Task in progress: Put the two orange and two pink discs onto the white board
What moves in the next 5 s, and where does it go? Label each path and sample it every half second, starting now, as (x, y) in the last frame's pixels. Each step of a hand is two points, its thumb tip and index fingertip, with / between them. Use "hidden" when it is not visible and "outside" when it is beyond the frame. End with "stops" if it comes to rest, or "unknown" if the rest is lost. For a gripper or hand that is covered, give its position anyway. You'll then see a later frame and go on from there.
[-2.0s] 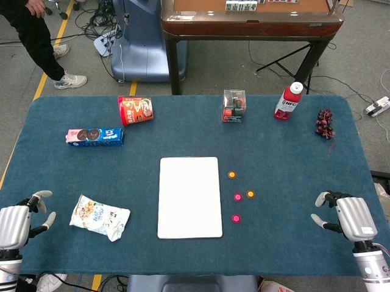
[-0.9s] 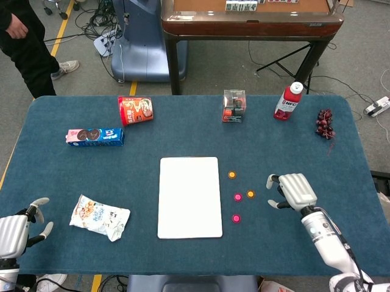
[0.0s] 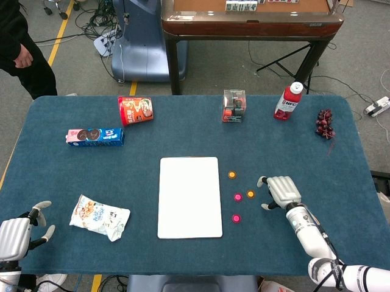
orange disc: (250, 194) (250, 194) (250, 194) (250, 194) (250, 194) (250, 195) (247, 192) (231, 193) (213, 202) (208, 210) (208, 214)
right robot hand: (263, 205)/(258, 186) (258, 203)/(255, 186) (255, 200)/(254, 187) (253, 200)/(252, 188) (253, 200)/(252, 189) (252, 200)/(251, 190) (248, 198)/(247, 188) (233, 198)/(230, 187) (215, 207)/(212, 196) (212, 212)/(207, 198) (216, 207)/(209, 185)

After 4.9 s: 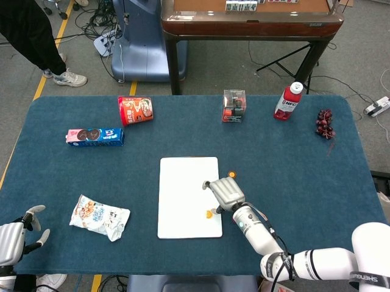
orange disc: (232, 175) (232, 175) (232, 175) (232, 175) (232, 175) (232, 175) (232, 177) (230, 176) (221, 178) (202, 193) (192, 207)
right robot hand: (212, 210)/(204, 189) (231, 191)/(226, 172) (228, 184)/(225, 167) (231, 182)/(229, 169) (233, 181)/(231, 169) (233, 181)/(232, 170) (233, 182)/(233, 172) (232, 181)/(232, 172) (223, 183)/(222, 173) (205, 198)/(202, 187) (195, 212)/(191, 202)

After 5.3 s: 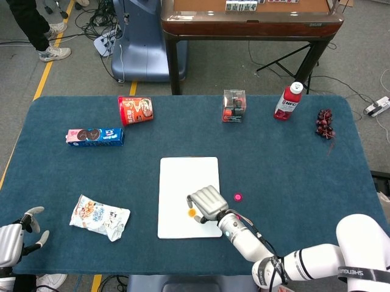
left robot hand: (48, 232)/(43, 209) (47, 232)/(42, 209) (48, 234)/(43, 211) (49, 229)/(44, 206) (51, 228)/(46, 205) (52, 228)/(48, 207) (53, 228)/(49, 207) (53, 229)/(49, 209) stops
right robot hand: (196, 217)/(191, 207) (195, 221)/(190, 211) (199, 220)/(190, 204) (227, 220)/(221, 203) (241, 228)/(233, 212) (240, 227)/(234, 212) (239, 227)/(233, 213) (238, 225)/(233, 213) (238, 225)/(234, 214) (238, 225)/(234, 214) (237, 219)/(234, 208)

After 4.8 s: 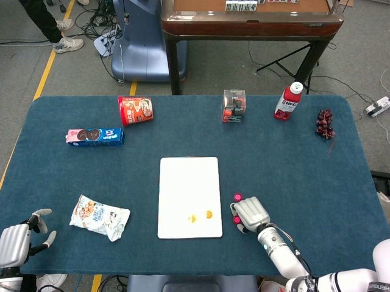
pink disc: (237, 220) (235, 204) (217, 185) (204, 179) (201, 182) stops
right robot hand: (238, 225)/(235, 215) (236, 209)/(232, 199) (219, 191)/(215, 180) (205, 184)/(202, 174) (203, 187)/(198, 171) (220, 193)/(216, 175) (239, 202)/(234, 185) (242, 205)/(238, 190) (240, 204)/(236, 190) (240, 204)/(237, 192) (240, 204)/(237, 193)

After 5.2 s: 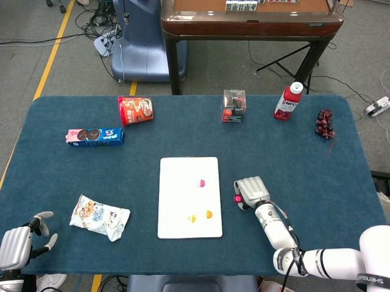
pink disc: (238, 199) (238, 196) (222, 179) (197, 179) (187, 184) (185, 186) (187, 187) stops
left robot hand: (56, 235)/(52, 214) (57, 235)/(52, 214) (57, 232)/(54, 212) (55, 232)/(51, 211) (54, 233)/(49, 212) (52, 235)/(48, 214) (51, 237)/(47, 217) (52, 237)/(48, 217) (53, 231)/(49, 210) (55, 218)/(51, 196) (54, 209)/(51, 187)
right robot hand: (239, 204)/(238, 194) (239, 201)/(238, 192) (224, 185)/(221, 175) (199, 185)/(196, 174) (188, 189)/(185, 179) (187, 191)/(184, 182) (188, 191)/(185, 179) (190, 189)/(185, 170) (213, 181)/(207, 158) (262, 178)/(261, 159) (295, 187)/(296, 167)

